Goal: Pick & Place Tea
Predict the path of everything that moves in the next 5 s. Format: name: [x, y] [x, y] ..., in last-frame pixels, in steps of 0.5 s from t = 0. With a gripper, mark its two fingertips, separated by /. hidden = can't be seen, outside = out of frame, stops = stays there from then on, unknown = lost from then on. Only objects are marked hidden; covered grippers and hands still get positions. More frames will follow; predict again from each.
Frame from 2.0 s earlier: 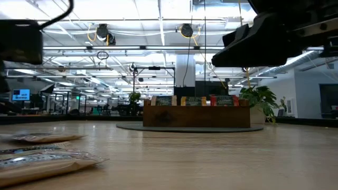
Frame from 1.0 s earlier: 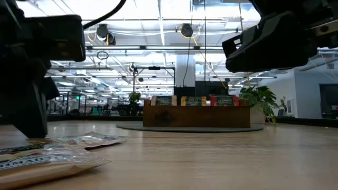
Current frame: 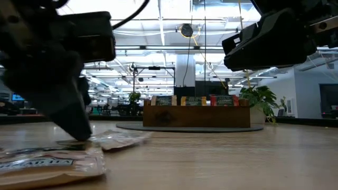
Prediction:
beige tea packet: [108, 140] [150, 135] [158, 136] [162, 133] [160, 132] [164, 132] [171, 134] [172, 135] [173, 134] stops
robot's left gripper: [73, 161]/[72, 161] [137, 138]/[137, 138] [134, 130]/[133, 128] [123, 140]/[123, 140] [120, 133]/[120, 133] [134, 131]/[135, 132] [141, 148]/[141, 148] [143, 115]/[142, 115] [140, 110]/[140, 110] [151, 109]/[152, 109] [140, 124]/[145, 121]
robot's right gripper: [220, 63]/[220, 63] [221, 65]/[221, 65] [182, 94]/[182, 94] [184, 136]/[184, 136] [182, 141]/[182, 141] [189, 147]/[189, 147] [187, 141]/[187, 141] [194, 107]/[194, 107] [184, 125]/[184, 125] [193, 139]/[193, 139] [195, 141]/[195, 141]

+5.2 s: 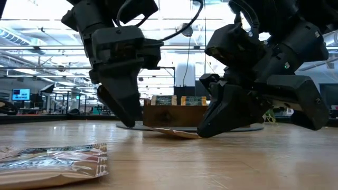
beige tea packet: [174, 132] [173, 132] [172, 131] [171, 120] [170, 86] [171, 44] [172, 48] [181, 56] [185, 58] [187, 71] [187, 72]
robot's left gripper: [133, 129]/[138, 122] [142, 130]/[150, 116] [146, 144]/[157, 127] [159, 134]/[159, 133] [158, 79]/[158, 78] [161, 43]/[161, 43] [166, 51]/[166, 51] [172, 56]/[172, 56] [179, 59]/[179, 59] [179, 66]/[180, 64] [172, 73]/[173, 72]
robot's right gripper: [196, 142]/[196, 142] [196, 142]/[196, 142] [196, 142]/[196, 142] [195, 141]/[195, 141] [202, 63]/[202, 63] outside/[189, 4] outside/[172, 21] [172, 23]/[170, 42] [170, 35]/[169, 39] [172, 35]/[172, 35] [172, 40]/[172, 40]

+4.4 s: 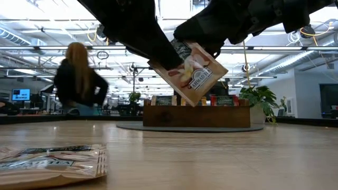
beige tea packet: [187, 71] [187, 72] [187, 72] [187, 71] [188, 72] [188, 66] [187, 58] [175, 62] [163, 75] [163, 88] [163, 99]
robot's left gripper: [179, 66]/[180, 65] [177, 69]/[177, 67] [170, 75]/[170, 75] [168, 74]/[168, 74] [170, 75]/[170, 75] [163, 70]/[163, 69] [109, 38]/[104, 34] [106, 49]/[105, 49] [113, 49]/[112, 49] [113, 48]/[112, 48] [114, 46]/[112, 46]
robot's right gripper: [171, 33]/[171, 34] [172, 41]/[172, 41] [172, 37]/[172, 37] [177, 39]/[174, 51] [181, 44]/[178, 51] [180, 50]/[180, 50] [192, 39]/[192, 39] [178, 40]/[178, 40] [164, 72]/[164, 72] [165, 86]/[165, 86] [165, 92]/[165, 92]

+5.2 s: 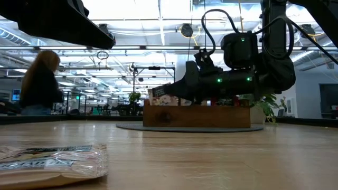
beige tea packet: [163, 98] [163, 105] stops
beige tea packet: [45, 165] [45, 165] [45, 165] [46, 161] [75, 149] [58, 154] [52, 156] stops
robot's left gripper: [114, 45]/[113, 44] [113, 45]/[112, 45] [56, 43]/[49, 39] outside outside [11, 119]/outside [146, 15]/[141, 10] [162, 38]/[160, 35] [157, 43]/[154, 39] [205, 70]/[206, 67] [232, 105]/[243, 85]
robot's right gripper: [164, 90]/[165, 91] [164, 79]/[168, 82] [168, 67]/[168, 68] [217, 79]/[217, 79] [219, 87]/[219, 87] [224, 66]/[223, 67] outside outside outside outside outside

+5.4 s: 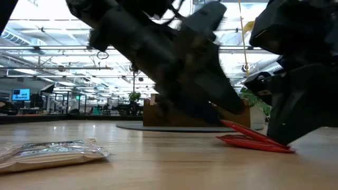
red strawberry tea packet: [253, 134] [252, 134] [250, 118] [249, 72] [250, 46] [250, 50] [247, 58] [238, 65] [245, 75] [265, 81] [267, 82]
red strawberry tea packet: [255, 144] [254, 143] [253, 138] [253, 136] stops
robot's left gripper: [227, 124]/[244, 113] [245, 142]/[266, 136] [256, 124]/[258, 123] [255, 54]/[257, 53] [250, 42]/[253, 41] [251, 44]/[253, 43] [210, 11]/[213, 4] [121, 84]/[115, 84] [101, 66]/[100, 65] [171, 36]/[170, 36] [174, 42]/[173, 40]
robot's right gripper: [291, 186]/[291, 186] [289, 189]/[289, 189] [275, 161]/[274, 160] [282, 24]/[264, 37] [275, 27]/[259, 45] [255, 54]/[254, 55] [260, 63]/[260, 63] [245, 76]/[245, 76] [255, 75]/[255, 75] [272, 79]/[272, 79] [278, 79]/[278, 79]

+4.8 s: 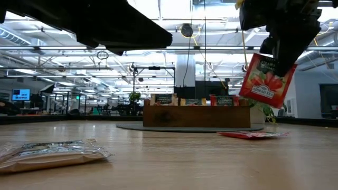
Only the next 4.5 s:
red strawberry tea packet: [268, 81] [265, 83] [258, 86] [244, 91] [230, 96] [223, 101] [224, 106] stops
robot's left gripper: [174, 41]/[174, 40] [174, 42]/[173, 40] [174, 43]/[174, 41] [173, 62]/[173, 62] [171, 66]/[171, 66] [171, 67]/[171, 66] [168, 73]/[168, 73] [187, 57]/[188, 56] [179, 89]/[180, 89] [183, 82]/[182, 80]
robot's right gripper: [279, 79]/[279, 79] [280, 78]/[280, 78] [264, 78]/[264, 78] [241, 86]/[241, 86] [238, 97]/[238, 97] [231, 96]/[230, 96] [223, 56]/[223, 57] [230, 72]/[229, 72] [239, 57]/[239, 57] [245, 80]/[245, 80]

